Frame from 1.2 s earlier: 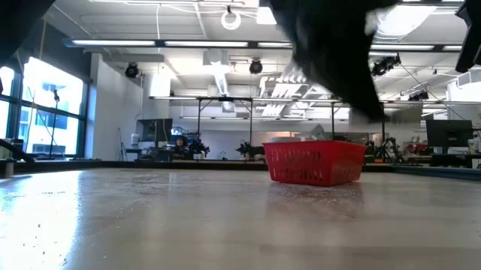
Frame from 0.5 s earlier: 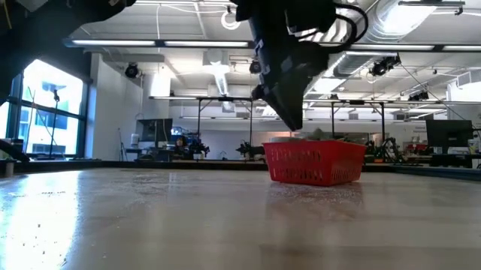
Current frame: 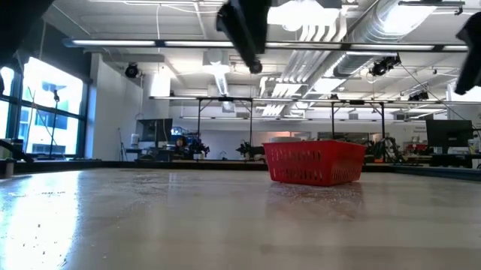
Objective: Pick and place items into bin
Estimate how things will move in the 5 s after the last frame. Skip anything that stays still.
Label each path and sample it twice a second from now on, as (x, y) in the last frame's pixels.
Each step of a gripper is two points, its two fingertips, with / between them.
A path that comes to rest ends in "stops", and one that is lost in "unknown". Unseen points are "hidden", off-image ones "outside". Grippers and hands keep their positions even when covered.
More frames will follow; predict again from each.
robot's left gripper: (254, 69)/(267, 55) outside outside (272, 17)/outside (191, 44)/(189, 21) (131, 46)/(129, 26) (133, 71)/(130, 50) (132, 91)/(132, 74) stops
robot's right gripper: outside/(463, 91) (413, 5)/(393, 41) (473, 19)/(453, 58) outside outside/(388, 14) outside/(382, 34) outside/(379, 36) (383, 48)/(372, 74) stops

